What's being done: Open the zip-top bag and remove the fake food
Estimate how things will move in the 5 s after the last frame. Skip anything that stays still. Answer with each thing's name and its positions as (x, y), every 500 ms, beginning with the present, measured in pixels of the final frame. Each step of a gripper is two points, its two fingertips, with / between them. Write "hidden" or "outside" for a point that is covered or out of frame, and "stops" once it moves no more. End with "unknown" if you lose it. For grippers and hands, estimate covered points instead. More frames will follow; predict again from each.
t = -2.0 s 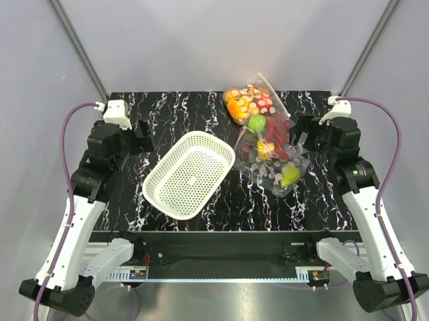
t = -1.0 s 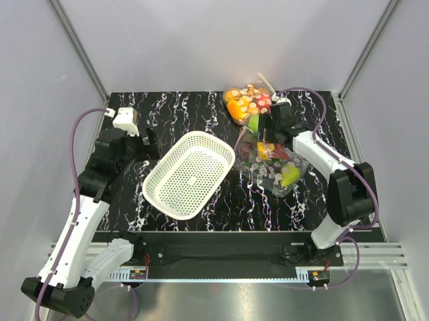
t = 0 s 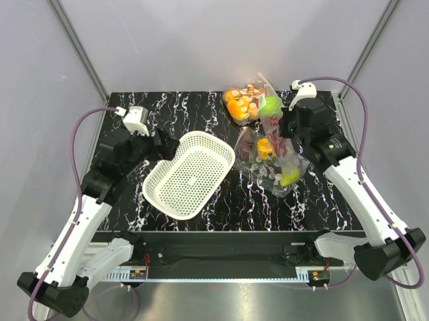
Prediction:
clear bag with orange zipper holding fake lobster, apple and chili: (278, 134) (263, 168) (258, 170) (260, 173) (261, 173) (258, 176) (247, 182) (233, 194) (227, 200) (224, 201) (222, 203)
robot's left gripper: (156, 139)/(179, 141) (203, 147)/(220, 149) (214, 156)/(231, 157) (219, 153)/(233, 150) (223, 151)/(231, 149) (230, 151)/(231, 151) (235, 153)/(236, 153) (229, 169)/(230, 169) (227, 174)/(227, 174) (227, 175)/(227, 176) (226, 178)/(226, 179)
robot's right gripper: (280, 121)/(280, 121) (255, 175)/(255, 175) (249, 175)/(249, 175) (250, 180)/(250, 180) (251, 182)/(251, 182) (247, 183)/(254, 182) (251, 161)/(270, 153) (233, 166)/(244, 149) (228, 178)/(231, 165) (228, 183)/(231, 172) (231, 182)/(234, 168)

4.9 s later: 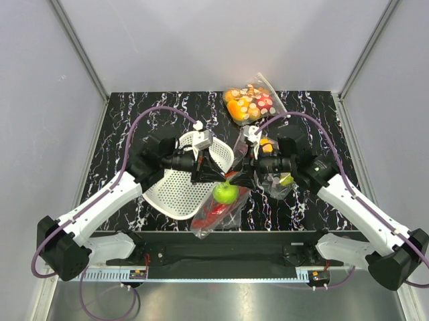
clear bag with orange zipper holding fake lobster, apple and chili: (222, 203) (226, 203) (233, 204) (238, 205) (238, 205) (231, 205) (230, 205) (230, 205) (230, 205) (234, 200) (229, 188)
robot's left gripper: (227, 178)/(227, 178) (227, 179)/(227, 179) (225, 167)/(227, 184) (228, 167)/(231, 182) (231, 178)/(231, 178) (231, 179)/(231, 179) (231, 180)/(231, 180) (231, 179)/(231, 179) (229, 175)/(229, 175) (217, 159)/(217, 159) (205, 145)/(205, 145)
robot's right gripper: (230, 182)/(233, 170) (226, 184)/(229, 171) (230, 182)/(230, 182) (233, 182)/(233, 182) (232, 182)/(234, 175) (229, 175)/(232, 168) (228, 176)/(230, 169) (228, 175)/(229, 173) (229, 173)/(230, 172) (237, 169)/(238, 168) (250, 164)/(251, 163)

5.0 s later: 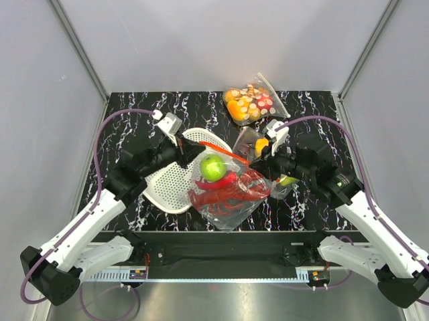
clear bag with orange zipper holding fake lobster, apple and chili: (229, 187) (220, 179) (221, 179) (224, 192) (222, 193) (222, 194) (235, 190) (251, 184) (267, 177) (255, 177) (254, 178)
robot's left gripper: (204, 145)/(204, 145) (188, 137)/(188, 137) (210, 154)/(210, 154) (221, 170)/(221, 170) (222, 173)/(222, 173) (222, 175)/(222, 175) (223, 177)/(223, 177) (222, 163)/(225, 175) (238, 176)/(240, 182) (242, 173)/(252, 185) (243, 179)/(245, 180)
robot's right gripper: (251, 164)/(251, 163) (259, 164)/(260, 163) (257, 170)/(265, 163) (245, 168)/(253, 159) (241, 173)/(247, 164) (238, 177)/(244, 168) (235, 175)/(235, 175) (244, 172)/(244, 172) (263, 157)/(263, 157) (262, 157)/(262, 157) (259, 158)/(259, 158)

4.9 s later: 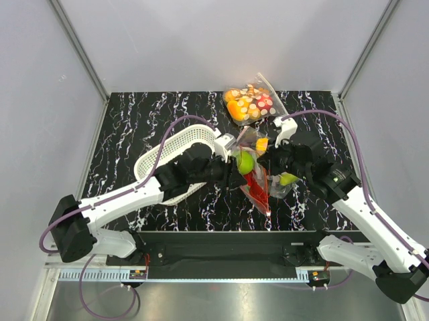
clear bag with orange zipper holding fake lobster, apple and chili: (253, 179) (259, 177) (247, 181) (245, 184) (246, 184) (244, 182) (243, 182) (242, 181) (240, 177) (244, 181) (247, 183)
dotted bag with green pear and yellow pepper: (269, 163) (272, 161) (273, 161) (275, 159) stops
robot's left gripper: (242, 178)/(247, 181) (250, 180)/(250, 180) (231, 181)/(231, 181) (213, 179)/(223, 184) (225, 174)/(236, 182) (221, 170)/(237, 178) (224, 163)/(244, 173) (224, 162)/(244, 173) (236, 164)/(242, 168) (235, 168)/(238, 170) (231, 169)/(237, 173)
robot's right gripper: (258, 159)/(258, 159) (276, 156)/(276, 156) (266, 161)/(266, 161) (249, 167)/(249, 167) (245, 167)/(245, 167) (244, 167)/(244, 167) (244, 169)/(244, 169) (242, 173)/(242, 173) (241, 173)/(241, 173) (248, 171)/(248, 171) (250, 171)/(250, 171)

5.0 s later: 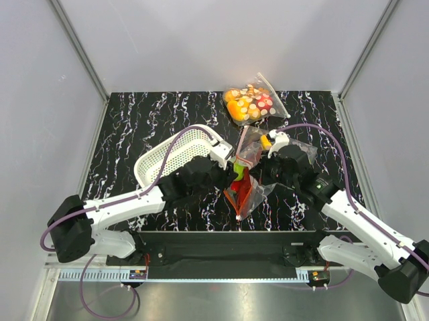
clear bag with orange zipper holding fake lobster, apple and chili: (247, 183) (249, 184) (249, 185) (255, 189) (244, 182) (239, 180) (238, 181) (235, 177) (231, 171) (231, 166) (233, 159)
white perforated basket: (182, 165) (182, 165) (182, 165) (182, 165) (178, 163) (176, 162) (175, 162) (174, 161) (169, 159) stops
robot's left gripper: (231, 169)/(238, 174) (229, 179)/(242, 188) (230, 186)/(245, 195) (241, 195)/(242, 196) (225, 187)/(227, 188) (219, 185)/(222, 185) (217, 184)/(220, 185) (213, 181)/(216, 181) (207, 178)/(210, 178) (212, 173)/(214, 173) (216, 168)/(218, 167)
robot's right gripper: (250, 171)/(250, 171) (246, 172)/(246, 172) (245, 173)/(245, 173) (246, 174)/(246, 174) (251, 175)/(268, 173) (254, 185)/(274, 185) (260, 188)/(263, 188) (262, 188)/(262, 188) (259, 179)/(259, 179) (246, 169)/(262, 168) (223, 189)/(238, 184)

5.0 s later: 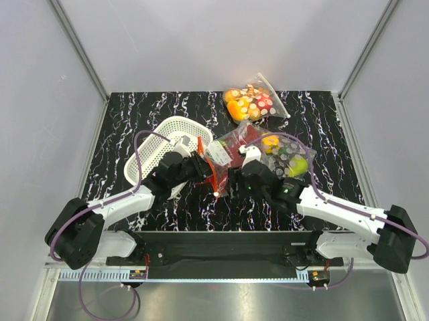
clear bag with orange zipper holding fake lobster, apple and chili: (233, 159) (233, 156) (233, 154) (230, 150) (230, 150) (232, 152) (233, 153) stops
robot's right gripper: (226, 187)/(241, 183) (215, 188)/(231, 183) (216, 192)/(230, 186) (221, 189)/(229, 185) (228, 183)/(228, 183) (235, 184)/(235, 184) (220, 191)/(234, 184) (223, 190)/(233, 184) (227, 186)/(227, 186) (231, 190)/(231, 190) (232, 193)/(232, 193)

